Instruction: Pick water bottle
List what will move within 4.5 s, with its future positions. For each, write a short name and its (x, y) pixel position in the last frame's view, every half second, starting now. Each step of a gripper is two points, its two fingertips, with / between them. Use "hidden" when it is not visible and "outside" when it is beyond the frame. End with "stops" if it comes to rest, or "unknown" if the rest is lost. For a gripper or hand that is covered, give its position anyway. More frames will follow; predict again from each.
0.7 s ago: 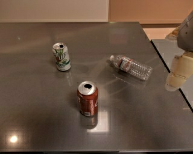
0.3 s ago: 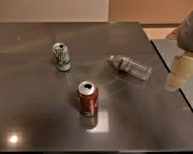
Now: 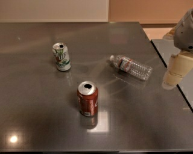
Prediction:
clear plastic water bottle: (131, 67) (131, 67) (131, 67) (131, 67) (131, 67) (131, 68) (131, 68) (134, 61) (135, 51) (135, 44)
robot gripper: (166, 87)/(164, 38) (152, 83)/(153, 42) (139, 80)/(143, 46) (130, 80)/(136, 50) (127, 80)/(133, 54) (127, 79)/(133, 57) (129, 75)/(132, 63) (132, 68)/(135, 55) (134, 59)/(137, 45) (134, 53)/(137, 38)

